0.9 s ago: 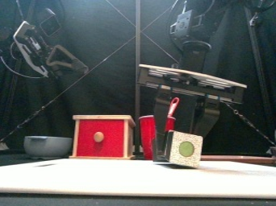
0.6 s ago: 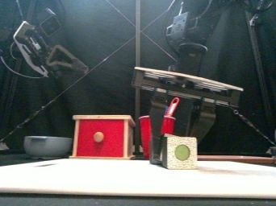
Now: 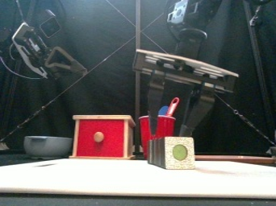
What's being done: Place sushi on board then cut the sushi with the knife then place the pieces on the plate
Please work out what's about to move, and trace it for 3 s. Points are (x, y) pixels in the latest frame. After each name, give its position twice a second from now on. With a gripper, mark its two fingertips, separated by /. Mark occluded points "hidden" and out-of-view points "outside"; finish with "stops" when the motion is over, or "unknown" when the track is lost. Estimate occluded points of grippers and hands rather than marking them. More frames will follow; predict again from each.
robot's left gripper: (76, 70)/(76, 70) (76, 71)/(75, 70) (76, 71)/(76, 71) (78, 73)/(78, 72) (79, 74)/(79, 74) (79, 75)/(79, 75) (79, 76)/(79, 76)
robot's right gripper: (148, 123)/(181, 133) (144, 82)/(171, 95) (158, 50)/(172, 64) (171, 63)/(180, 73) (170, 85)/(175, 95) (166, 92)/(170, 102) (165, 96)/(169, 107)

